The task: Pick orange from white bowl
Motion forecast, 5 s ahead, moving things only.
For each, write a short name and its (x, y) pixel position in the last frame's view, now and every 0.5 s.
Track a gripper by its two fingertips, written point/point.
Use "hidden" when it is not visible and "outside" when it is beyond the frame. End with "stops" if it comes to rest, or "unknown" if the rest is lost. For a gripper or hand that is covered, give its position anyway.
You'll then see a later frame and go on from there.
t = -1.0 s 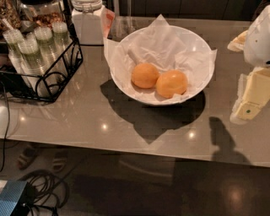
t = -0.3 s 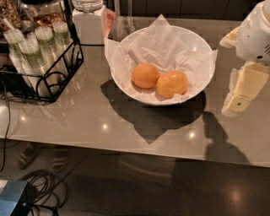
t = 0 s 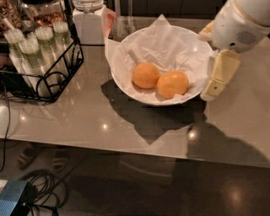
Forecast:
orange: (172, 84) (172, 84) (172, 84) (172, 84) (172, 84) (172, 84) (172, 84) (172, 84) (171, 83) (176, 78) (180, 73)
robot gripper: (205, 98)/(199, 37) (204, 92)/(198, 31) (193, 92)/(188, 41) (181, 92)/(178, 52) (178, 91)/(176, 57) (177, 88)/(174, 63) (180, 94)/(176, 59) (172, 93)/(170, 69) (170, 94)/(170, 70) (174, 91)/(174, 65) (178, 88)/(178, 60)

